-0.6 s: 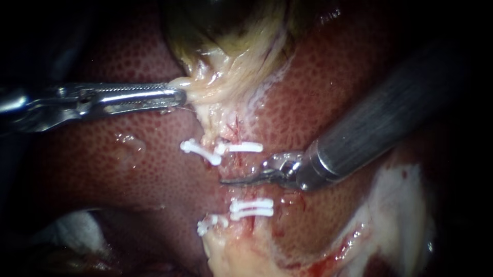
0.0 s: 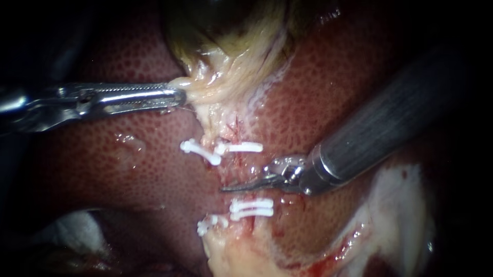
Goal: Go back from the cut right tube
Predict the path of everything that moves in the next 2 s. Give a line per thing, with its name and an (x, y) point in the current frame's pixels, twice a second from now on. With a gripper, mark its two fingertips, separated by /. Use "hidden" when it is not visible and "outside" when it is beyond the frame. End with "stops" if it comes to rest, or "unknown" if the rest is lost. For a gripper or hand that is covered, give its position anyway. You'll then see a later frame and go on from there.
left gripper: (185, 92)/(185, 101) (185, 92)/(185, 101) (185, 92)/(185, 101) (185, 92)/(185, 101) (195, 96)/(195, 104)
right gripper: (221, 189)/(221, 190) (224, 185)/(226, 207) (233, 194)/(240, 220) (280, 159)/(286, 194) (299, 142)/(305, 179)

